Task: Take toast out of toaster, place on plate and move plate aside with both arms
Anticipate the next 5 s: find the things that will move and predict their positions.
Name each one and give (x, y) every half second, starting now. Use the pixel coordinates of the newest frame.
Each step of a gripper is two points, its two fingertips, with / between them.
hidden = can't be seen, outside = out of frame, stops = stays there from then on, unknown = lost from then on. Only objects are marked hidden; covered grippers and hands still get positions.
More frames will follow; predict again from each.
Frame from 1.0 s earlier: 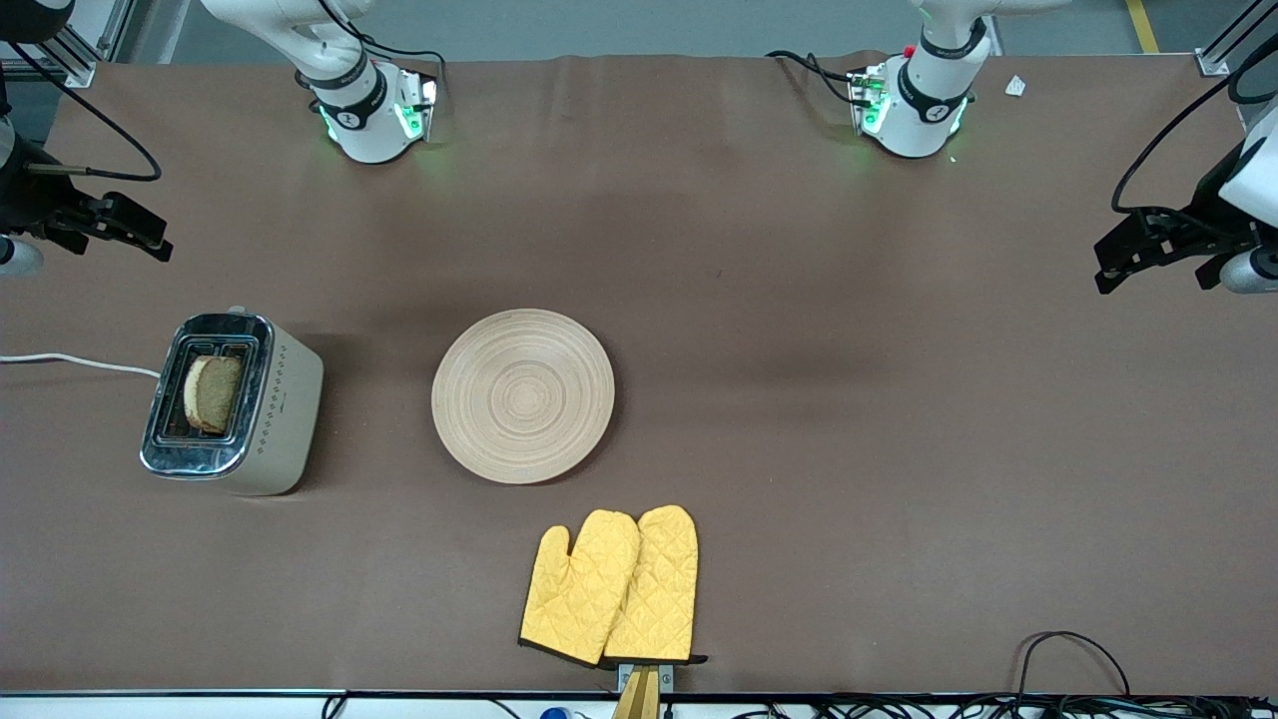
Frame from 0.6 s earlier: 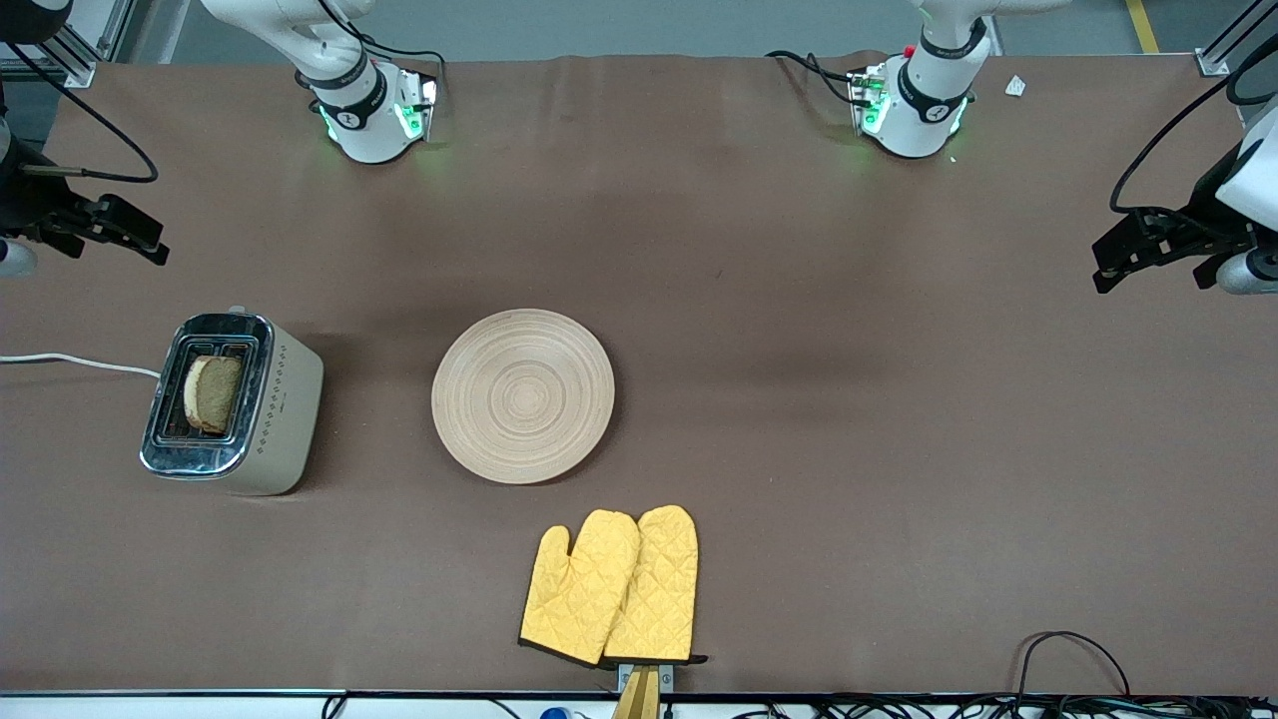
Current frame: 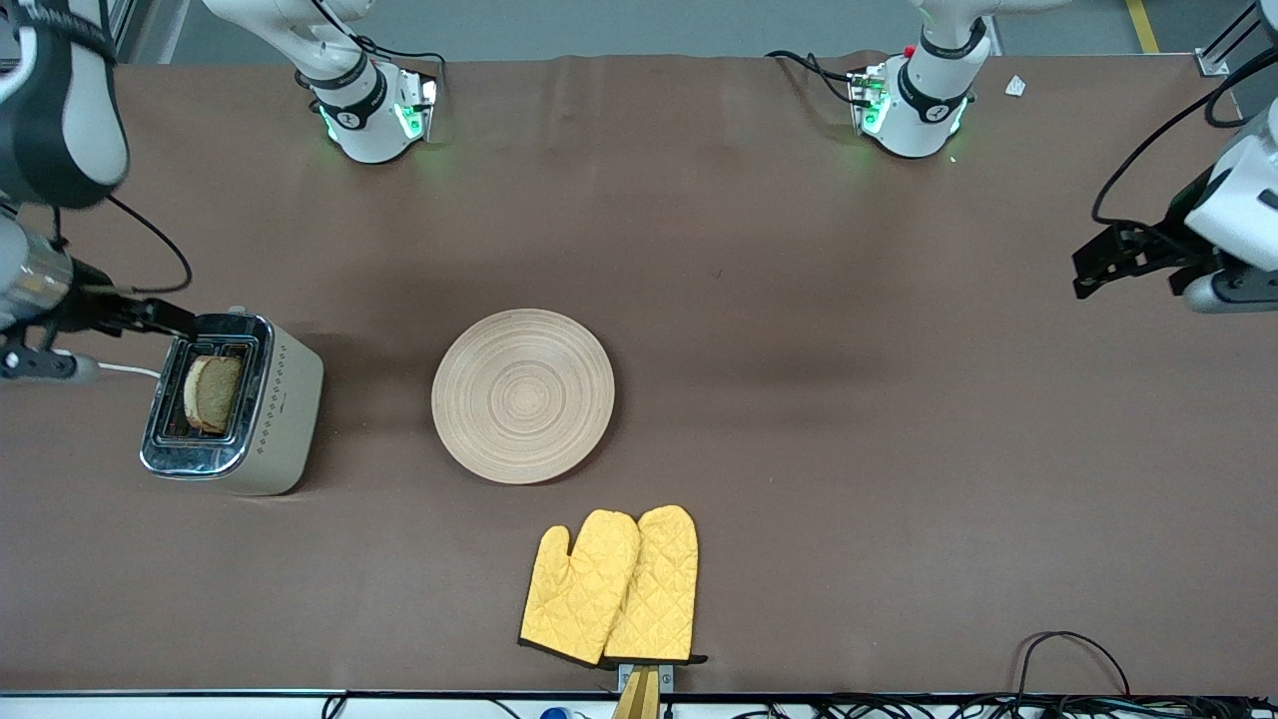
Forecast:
slice of toast: (212, 393) (212, 393) (212, 393) (192, 391) (346, 393) (484, 405) (539, 390) (541, 387) (525, 387) stops
robot's left gripper: (1080, 293)/(1168, 289) (951, 331)/(1011, 332) (839, 365)/(884, 364) (732, 376)/(770, 378) (708, 394)/(737, 395) (668, 400)/(698, 401) (667, 406)/(698, 406) (668, 407)/(698, 407) (644, 400)/(675, 400) (600, 394)/(633, 395) (577, 389)/(608, 392)
robot's right gripper: (119, 328)/(189, 334) (163, 369)/(223, 375) (199, 373)/(213, 375) (163, 365)/(171, 365) (317, 359)/(325, 359) (470, 378)/(477, 379) (530, 359)/(537, 360) (524, 359)/(528, 359) (482, 358)/(520, 363) (358, 358)/(414, 373) (193, 370)/(259, 380)

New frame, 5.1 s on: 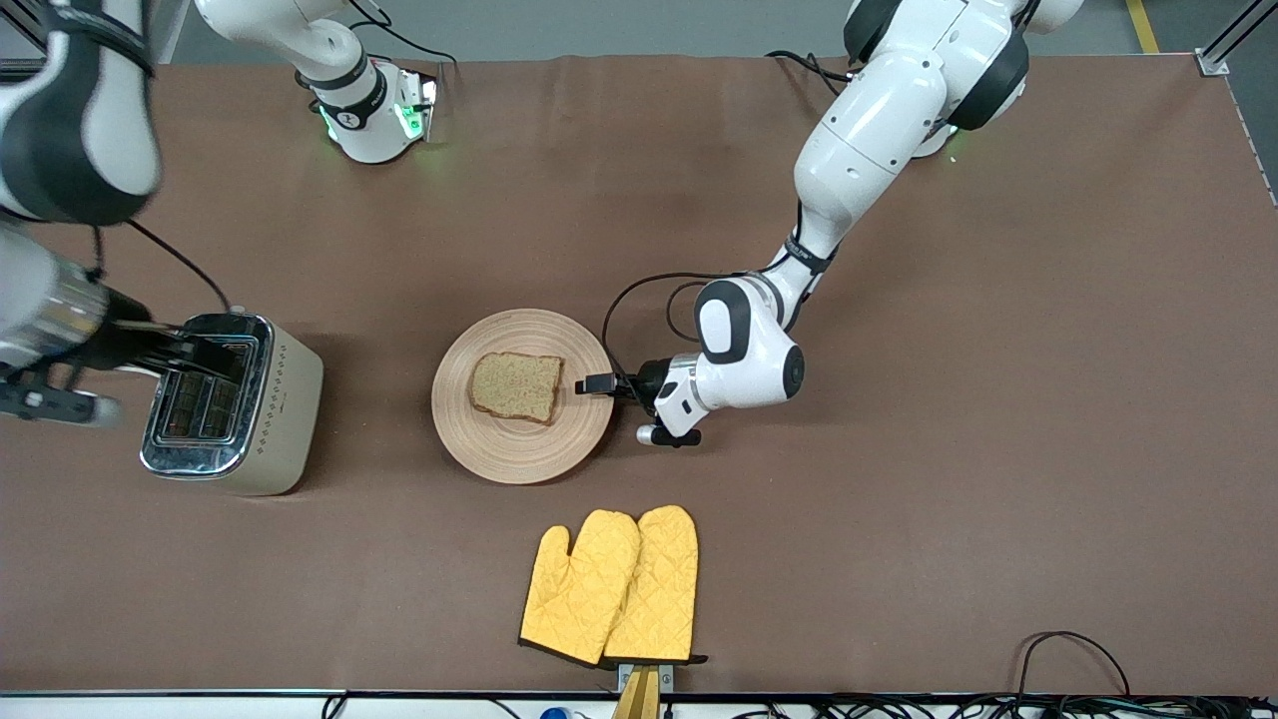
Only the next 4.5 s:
slice of toast: (515, 387) (512, 388) (528, 412) (708, 427) (825, 422) (900, 414) stops
round wooden plate: (523, 395) (518, 398) (538, 420) (722, 433) (840, 428) (915, 418) stops
robot's left gripper: (576, 389)/(606, 391) (587, 395)/(592, 395) (610, 414)/(613, 415) (801, 435)/(803, 436) (959, 430)/(960, 431) (995, 420)/(996, 422) (1038, 412)/(1050, 426) (1112, 415)/(1166, 439) (1070, 323)/(1150, 335) (1043, 273)/(1127, 282)
robot's right gripper: (167, 366)/(234, 376) (45, 310)/(128, 313) (62, 295)/(147, 293) (68, 303)/(152, 295) (48, 303)/(131, 294) (56, 279)/(137, 271) (40, 270)/(123, 267) stops

